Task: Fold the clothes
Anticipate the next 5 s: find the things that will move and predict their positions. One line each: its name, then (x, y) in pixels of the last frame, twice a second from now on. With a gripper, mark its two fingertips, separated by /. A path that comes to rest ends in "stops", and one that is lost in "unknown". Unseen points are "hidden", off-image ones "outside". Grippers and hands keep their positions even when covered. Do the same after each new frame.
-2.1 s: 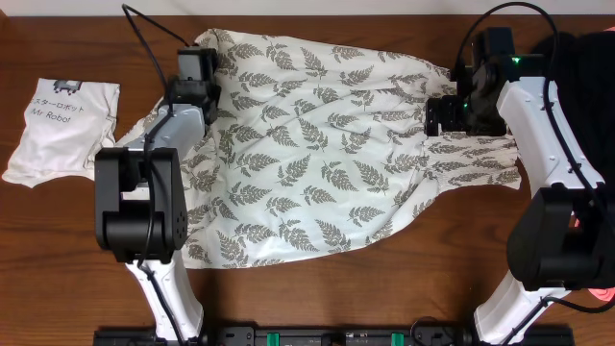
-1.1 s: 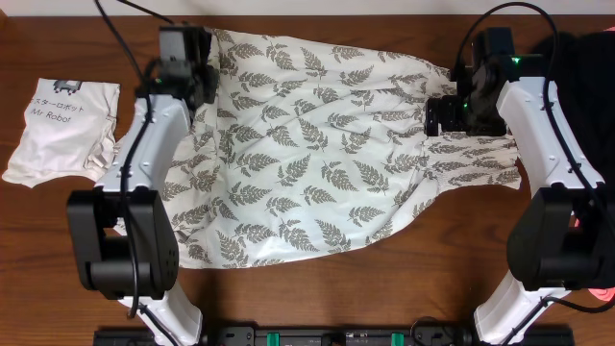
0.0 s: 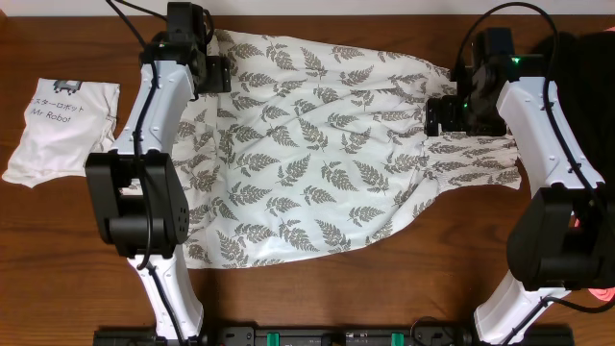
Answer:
robot's left gripper: (182, 81)/(220, 79) (195, 97)/(227, 96) (192, 98)/(222, 98) (195, 95)/(211, 95) (201, 92)/(201, 92) (178, 73)/(178, 73) (133, 56)/(141, 57) (99, 37)/(132, 38) (127, 41)/(132, 40) (181, 83)/(185, 82) (176, 83)/(180, 82)

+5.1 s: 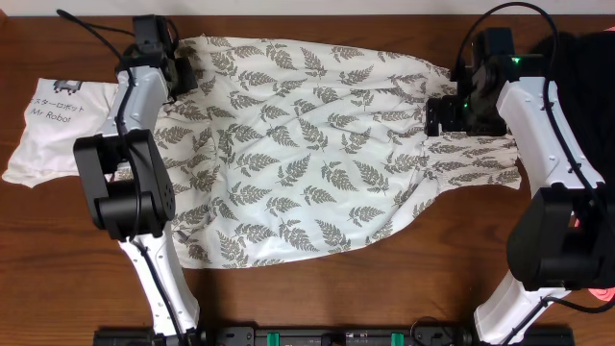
robot's left gripper: (175, 82)/(179, 81) (144, 91)/(148, 90) (120, 66)/(131, 63) (118, 63)/(159, 47) (132, 118)/(178, 90) (137, 174)/(183, 139) (153, 243)/(190, 203) (163, 252)/(188, 210) (133, 254)/(152, 209) (144, 261)/(163, 219) (148, 258)/(165, 217)
robot's right gripper: (427, 129)/(472, 131) (427, 129)/(472, 131) (427, 129)/(472, 131) (427, 129)/(472, 131) (429, 129)/(475, 128) (430, 118)/(476, 116) (430, 117)/(476, 115) (430, 106)/(476, 104) stops

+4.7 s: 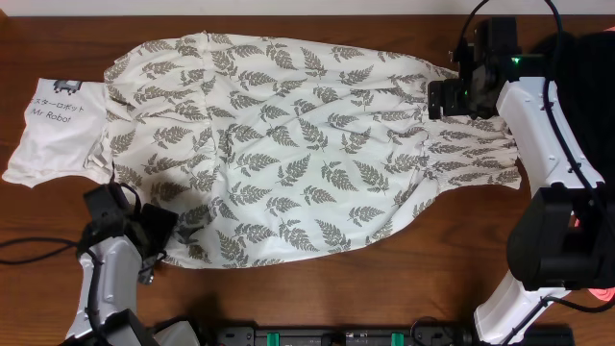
robot's left gripper: (150, 263)/(168, 222) (146, 257)/(163, 216) (157, 249)/(172, 211) (173, 241)/(179, 223) (180, 243)/(180, 242) (157, 208)/(157, 207) (171, 202)/(172, 201) (167, 207)/(167, 206) (164, 208)/(164, 207) (163, 208)/(164, 207) (165, 215)/(166, 214)
robot's right gripper: (430, 106)/(476, 104) (430, 106)/(476, 104) (430, 106)/(476, 104) (430, 106)/(476, 104) (430, 106)/(476, 104) (430, 106)/(476, 104) (430, 105)/(476, 103) (462, 136)/(495, 140) (459, 167)/(489, 183) (453, 168)/(472, 186) (464, 182)/(464, 182)

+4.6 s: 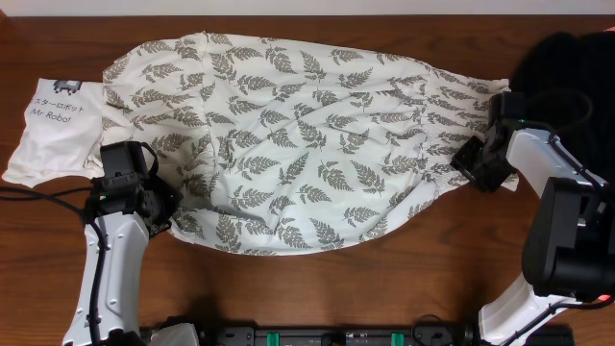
white fern-print dress: (291, 139) (289, 135) (286, 131) (284, 126) (283, 120) stops
robot's left gripper: (163, 208)/(164, 207) (164, 214)/(165, 213) (153, 212)/(154, 211) (149, 200)/(150, 200) (148, 188)/(149, 187) (142, 170)/(143, 168) stops
robot's right gripper: (457, 169)/(470, 181) (469, 183)/(469, 183) (490, 170)/(490, 170) (492, 151)/(492, 151) (488, 141)/(488, 141) (481, 131)/(488, 136) (474, 111)/(496, 128) (463, 91)/(490, 107) (449, 102)/(482, 109) (453, 131)/(474, 135) (462, 132)/(463, 132)

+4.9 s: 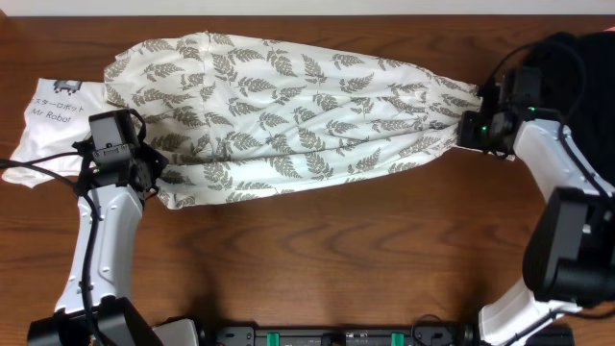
white fern-print dress: (282, 117) (282, 116) (282, 115) (282, 113) (285, 107) (286, 105) stops
robot's left gripper: (141, 170)/(143, 169) (141, 170)/(143, 169) (142, 173)/(143, 172) (140, 158)/(140, 157) (130, 125)/(131, 124) (132, 112)/(133, 111) (146, 104)/(146, 103) (144, 108)/(145, 108) (144, 107)/(146, 105) (120, 87)/(147, 73) (156, 96)/(167, 94)

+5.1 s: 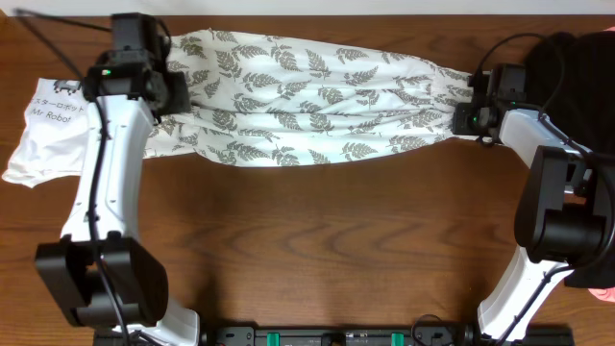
robot's left gripper: (159, 101)/(176, 100) (163, 105)/(186, 120) (174, 114)/(193, 131) (175, 108)/(187, 119) (173, 86)/(183, 95) (182, 70)/(196, 82) (161, 66)/(198, 78) (172, 98)/(197, 85) (186, 112)/(201, 91) (182, 109)/(194, 89) (184, 105)/(195, 86)

